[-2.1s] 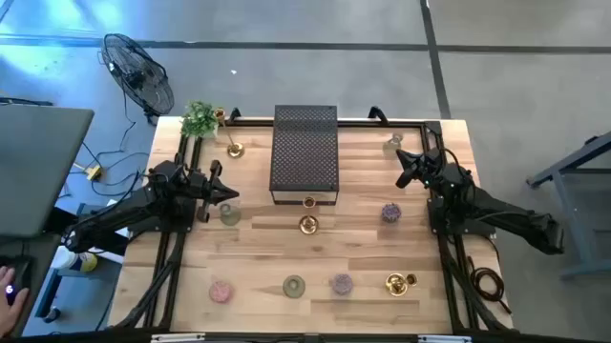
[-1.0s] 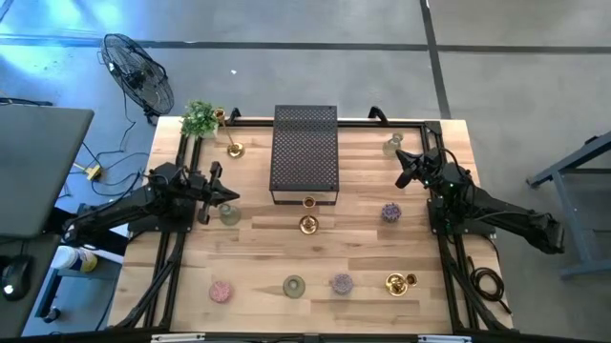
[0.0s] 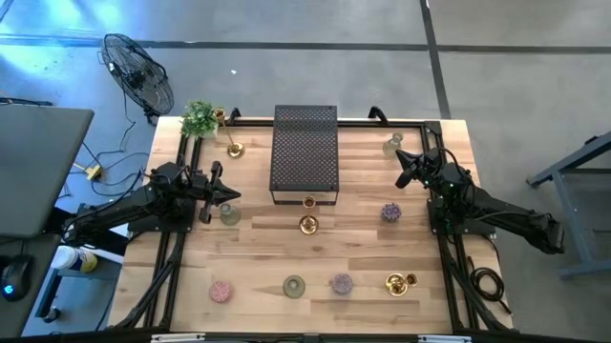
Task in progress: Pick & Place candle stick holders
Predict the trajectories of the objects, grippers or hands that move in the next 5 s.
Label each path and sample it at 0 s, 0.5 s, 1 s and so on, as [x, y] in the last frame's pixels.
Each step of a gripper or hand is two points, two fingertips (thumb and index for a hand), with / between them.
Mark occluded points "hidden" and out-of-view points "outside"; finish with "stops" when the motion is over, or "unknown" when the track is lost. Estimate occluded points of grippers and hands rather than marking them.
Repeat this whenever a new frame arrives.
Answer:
tall gold candlestick holder: [230, 134] [230, 134] [230, 134] [230, 134] [230, 134] [230, 134] [230, 134] [230, 135] [231, 137] [231, 132] [230, 118]
robot's left gripper: [241, 196]/[241, 196] [240, 195]/[240, 195] [240, 196]/[240, 196] [241, 166]/[241, 166] [235, 150]/[235, 150] [218, 135]/[222, 137] [221, 123]/[229, 129] [227, 119]/[233, 123] [231, 123]/[232, 123] [231, 120]/[231, 121] [227, 100]/[228, 100]

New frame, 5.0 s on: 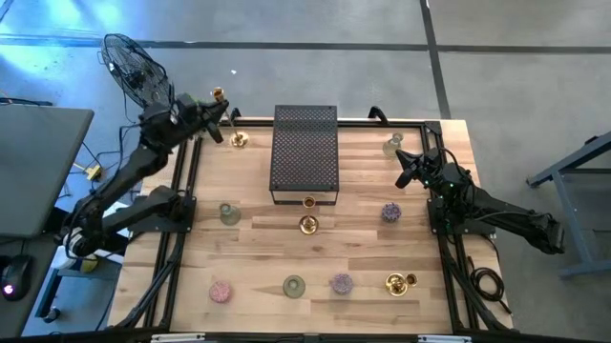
tall gold candlestick holder: [230, 118] [258, 97] [281, 89] stops
robot's left gripper: [227, 100]/[228, 100] [265, 71]/[265, 72] [286, 70]/[287, 71] [288, 74]/[289, 74] [289, 74]/[290, 75] [290, 74]/[290, 75] [290, 74]/[291, 75] [289, 75]/[290, 76] [287, 74]/[288, 75] [288, 74]/[289, 75] [289, 76]/[291, 80]

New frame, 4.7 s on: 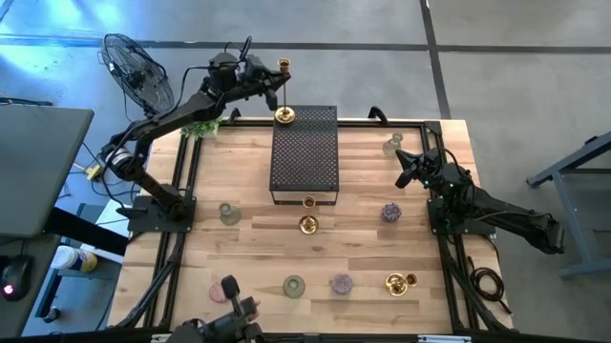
medium gold candlestick holder: [308, 216] [308, 216] [308, 216] [308, 216] [308, 216] [308, 216] [308, 216] [308, 216] [304, 211] [295, 182] [286, 132]
human hand: [258, 313]/[260, 302] [246, 320]/[247, 308] [237, 325]/[237, 313] outside outside outside outside outside outside outside outside
robot's left gripper: [289, 75]/[289, 76] [288, 76]/[292, 83] [274, 93]/[277, 101] [273, 133]/[274, 134] [270, 164]/[270, 164] [289, 211]/[289, 214] [309, 203]/[310, 218] [315, 201]/[316, 211] [313, 204]/[313, 206] [300, 170]/[300, 173] [286, 107]/[287, 110]

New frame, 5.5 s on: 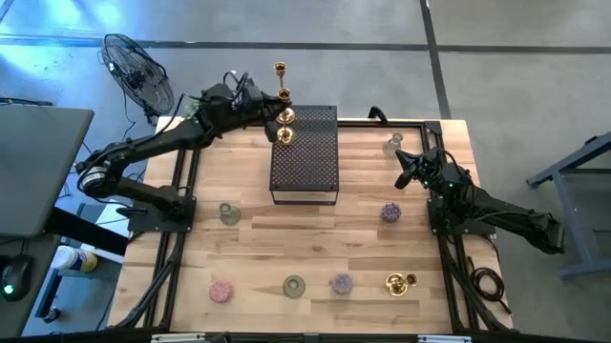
robot's left gripper: [288, 97]/[290, 100] [288, 95]/[289, 97] [288, 95]/[290, 98] [288, 94]/[289, 96] [288, 94]/[290, 97] [284, 94]/[289, 103] [273, 93]/[279, 105] [269, 146]/[269, 147] [266, 159]/[267, 160] stops
robot's right gripper: [396, 151]/[396, 151] [396, 151]/[396, 151] [396, 151]/[396, 151] [396, 151]/[396, 151] [396, 151]/[396, 151] [396, 151]/[396, 151] [396, 151]/[396, 151] [391, 156]/[391, 156] [387, 200]/[387, 200] [423, 254]/[423, 254] [423, 282]/[429, 275]

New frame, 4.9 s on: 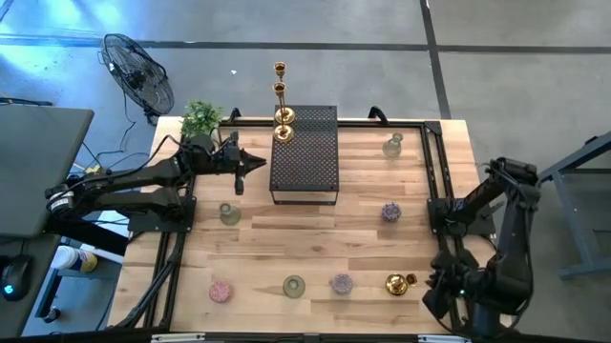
short gold candlestick holder: [400, 284] [398, 284] [395, 284] [395, 283] [390, 280] [363, 266] [321, 237] [299, 219] [302, 224] stops
robot's left gripper: [266, 161]/[266, 162] [266, 161]/[266, 163] [266, 162]/[266, 164] [265, 163]/[266, 165] [265, 163]/[266, 165] [265, 163]/[266, 165] [265, 163]/[266, 165] [265, 163]/[266, 165] [265, 163]/[266, 165] [265, 166]/[265, 168] [271, 202]/[271, 202]
robot's right gripper: [426, 281]/[429, 277] [411, 287]/[421, 272] [403, 286]/[411, 271] [401, 284]/[409, 269] [400, 281]/[403, 273] [368, 260]/[370, 252] [321, 230]/[320, 222] [304, 224]/[302, 216] [302, 225]/[299, 215] [308, 218]/[305, 206] [326, 207]/[326, 205]

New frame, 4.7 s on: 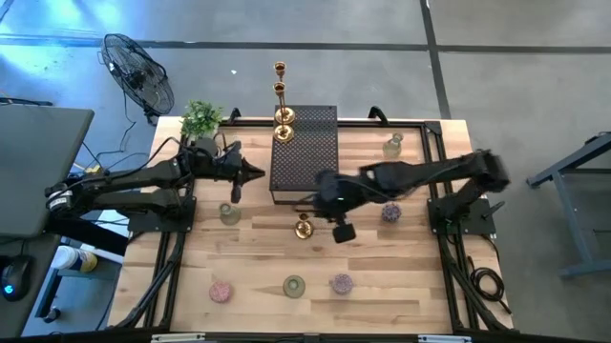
short gold candlestick holder: [304, 226] [304, 226] [304, 226] [304, 224] [301, 220] [290, 208] [283, 191] [283, 170] [283, 148] stops
robot's left gripper: [265, 175]/[265, 176] [278, 216]/[278, 217] [298, 215]/[299, 227] [306, 208]/[310, 223] [308, 212]/[309, 218] [298, 210]/[298, 217] [286, 159]/[287, 166] [285, 128]/[288, 134] [286, 130]/[289, 135] stops
robot's right gripper: [315, 216]/[315, 214] [332, 201]/[332, 201] stops

